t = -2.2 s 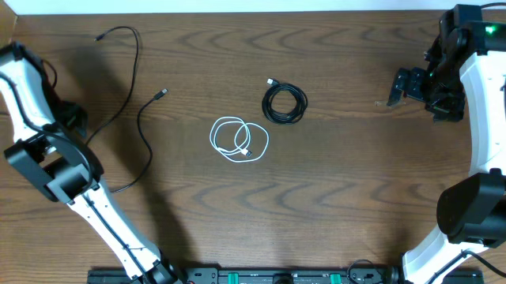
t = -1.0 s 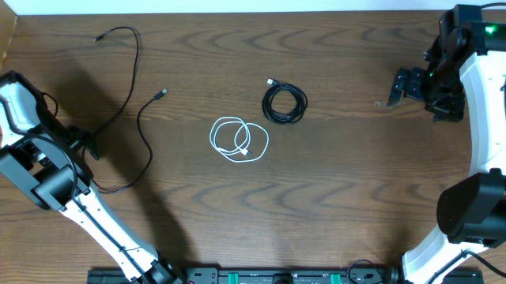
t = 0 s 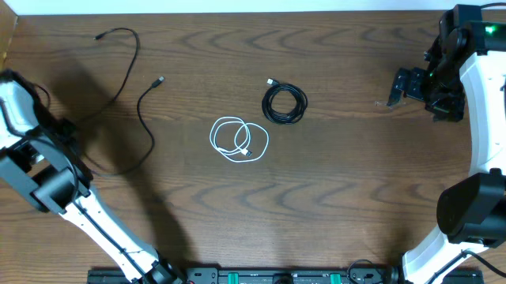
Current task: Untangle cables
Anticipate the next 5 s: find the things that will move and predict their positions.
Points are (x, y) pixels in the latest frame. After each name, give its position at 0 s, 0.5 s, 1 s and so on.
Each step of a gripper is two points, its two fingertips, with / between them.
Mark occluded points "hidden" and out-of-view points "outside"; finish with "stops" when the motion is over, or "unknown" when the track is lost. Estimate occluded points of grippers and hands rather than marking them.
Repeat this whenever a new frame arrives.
short black cable: (119, 104) (89, 60) (121, 36) (190, 23) (165, 43) (134, 55) (134, 55) (138, 50) (142, 45) (136, 46) (136, 46)
robot's left gripper: (74, 155)/(75, 154) outside outside outside outside (21, 69)/(53, 47) (82, 96)/(104, 70) (107, 96)/(124, 73) (104, 75)/(111, 66) (41, 48)/(59, 24) (85, 66)/(104, 34)

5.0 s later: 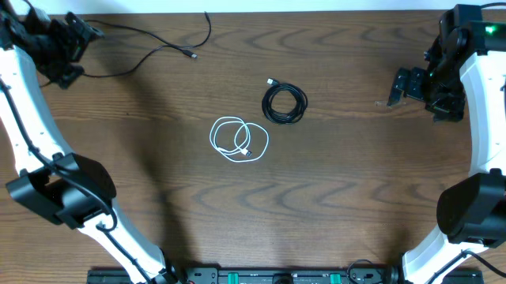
white cable: (239, 140) (239, 140) (239, 140) (239, 140) (239, 140) (239, 140) (230, 131) (218, 120) (207, 109) (200, 139) (194, 170)
robot's left gripper: (85, 66)/(104, 34) (116, 85)/(150, 61) (180, 124)/(216, 112) (203, 137)/(229, 131) (213, 139)/(228, 135) (214, 141)/(225, 138) (216, 132)/(217, 132) (203, 99)/(204, 99) (178, 103)/(180, 102) (183, 96)/(185, 96) (181, 132)/(182, 132)

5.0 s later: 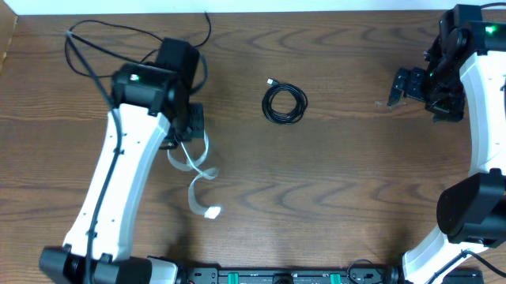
white cable: (194, 170) (185, 82) (146, 89) (93, 86) (27, 65) (10, 136) stops
robot's left gripper: (181, 132)/(182, 132) (152, 74)/(154, 73) (129, 61)/(130, 60) (56, 65)/(57, 63) outside outside (7, 125)/(27, 99) (118, 72)/(131, 49) (237, 107)/(266, 102) (256, 98)/(282, 93) (263, 100)/(275, 97)

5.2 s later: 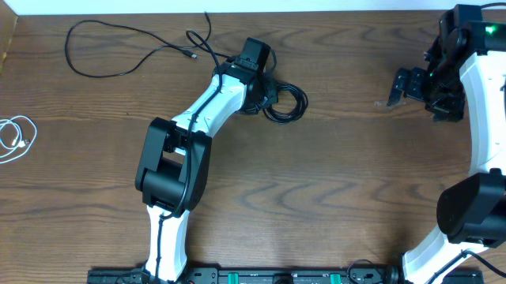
long black cable: (285, 103) (286, 92) (294, 108) (267, 84) (259, 87) (254, 121) (248, 140) (238, 136) (223, 131) stops
robot's left gripper: (267, 99)/(269, 98) (284, 64)/(285, 63) (303, 53)/(304, 53) (256, 48)/(258, 49) (248, 82)/(250, 83) (195, 82)/(198, 82) (201, 92)/(203, 92) (222, 101)/(242, 103) (215, 112)/(244, 117) (219, 151)/(247, 156) (231, 160)/(252, 165)

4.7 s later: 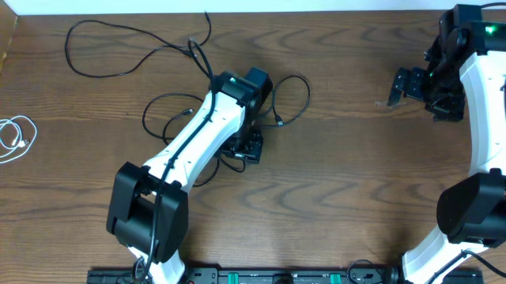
long black cable: (221, 130) (221, 130) (221, 130) (221, 130) (221, 130) (221, 130) (221, 130) (222, 130) (223, 128) (219, 123) (204, 146)
robot's left gripper: (222, 155)/(249, 161) (241, 163)/(244, 164) (251, 124)/(253, 124) (228, 144)/(257, 150) (232, 156)/(260, 162) (238, 162)/(252, 165) (240, 160)/(249, 162) (241, 162)/(247, 163) (246, 147)/(247, 147) (227, 59)/(229, 59) (200, 55)/(202, 55)

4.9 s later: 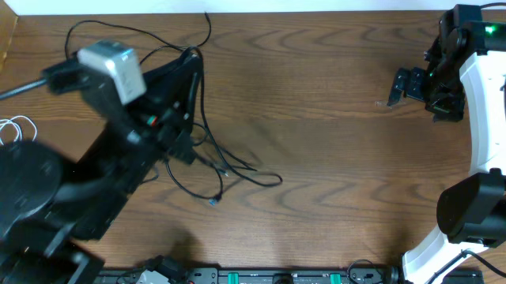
long black cable: (210, 144) (180, 154) (150, 165) (128, 172) (135, 163) (141, 155) (133, 147) stops
robot's left gripper: (199, 60)/(201, 61) (134, 43)/(137, 43) outside (15, 74)/(16, 73) (68, 69)/(69, 68) (71, 109)/(84, 91) (79, 136)/(93, 119) (81, 172)/(93, 154) (67, 141)/(79, 116) (62, 132)/(79, 102) (61, 146)/(76, 128)

